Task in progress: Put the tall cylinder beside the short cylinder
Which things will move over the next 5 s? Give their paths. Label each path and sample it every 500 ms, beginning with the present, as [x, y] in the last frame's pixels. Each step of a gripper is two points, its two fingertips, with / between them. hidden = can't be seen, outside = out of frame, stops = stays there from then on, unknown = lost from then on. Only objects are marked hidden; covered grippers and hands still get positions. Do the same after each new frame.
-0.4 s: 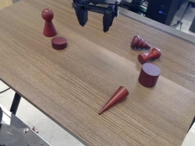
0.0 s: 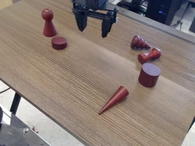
tall dark red cylinder: [149, 75] [149, 75] [149, 75] [149, 75] [149, 75] [149, 75] [149, 75] [148, 71] [129, 49] [111, 43] [98, 36]
black robot gripper: [82, 31]/[104, 37] [98, 38]/[120, 45] [114, 44]/[136, 52] [124, 55]/[146, 65] [129, 64]/[153, 74] [136, 64]/[160, 75] [137, 73]/[160, 84] [136, 71]/[157, 80] [116, 51]/[140, 57] [100, 45]/[121, 49] [88, 38]/[107, 41]

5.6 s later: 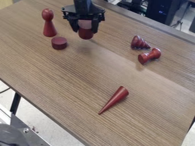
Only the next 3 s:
tall dark red cylinder: [86, 29] [77, 31] [73, 32] stops
black robot gripper: [76, 32]/[94, 34] [68, 33]/[86, 34] [64, 35]/[83, 35] [74, 24]/[95, 26] [82, 19]/[104, 23] [86, 23]/[106, 28] [85, 25]/[106, 30]

